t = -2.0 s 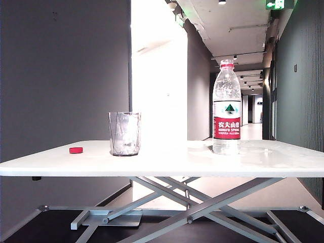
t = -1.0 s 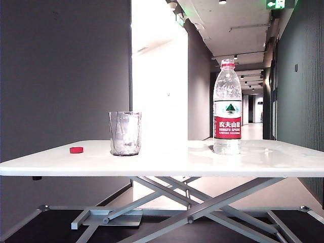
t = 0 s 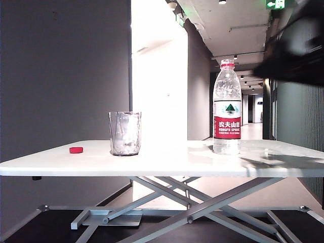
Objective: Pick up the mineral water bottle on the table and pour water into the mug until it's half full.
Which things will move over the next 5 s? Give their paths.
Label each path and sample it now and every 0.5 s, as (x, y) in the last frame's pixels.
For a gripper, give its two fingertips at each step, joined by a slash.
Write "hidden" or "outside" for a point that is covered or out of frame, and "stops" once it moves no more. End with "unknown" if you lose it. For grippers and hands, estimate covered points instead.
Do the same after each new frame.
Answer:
clear water bottle with red label: (227, 108) (227, 108) (227, 108) (227, 108) (228, 109) (228, 109) (225, 109) (210, 107) (185, 99) (181, 98) (178, 111)
robot's right gripper: (254, 73)/(285, 77) (226, 98)/(250, 100) (215, 108)/(238, 110) (213, 109)/(235, 110) (215, 109)/(232, 110) (217, 109)/(228, 110) (216, 109)/(225, 110) (200, 109)/(209, 108) (174, 103)/(183, 98) (174, 102)/(181, 95) (170, 121)/(175, 113)

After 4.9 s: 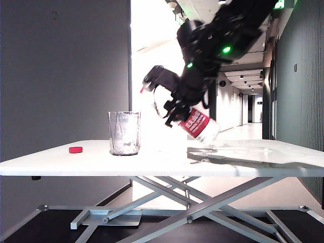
clear water bottle with red label: (178, 111) (180, 111) (180, 108) (180, 104) (181, 101) (181, 99) (179, 100) (176, 94) (173, 89) (180, 100) (186, 108)
robot's right gripper: (172, 119)/(177, 112) (175, 120)/(178, 111) (180, 118)/(180, 108) (179, 112)/(177, 102) (180, 109)/(179, 99) (180, 107)/(178, 97) (175, 110)/(176, 100) (160, 113)/(169, 107) (163, 90)/(173, 90) (161, 101)/(169, 102) (175, 109)/(183, 110)

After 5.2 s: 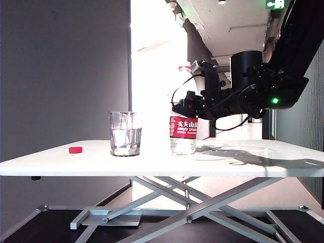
robot's right gripper: (174, 110)/(182, 111) (166, 116)/(185, 117) (172, 113)/(191, 116) (189, 87)/(207, 92) (245, 67)/(246, 67) (297, 45)/(298, 45) outside outside outside outside outside

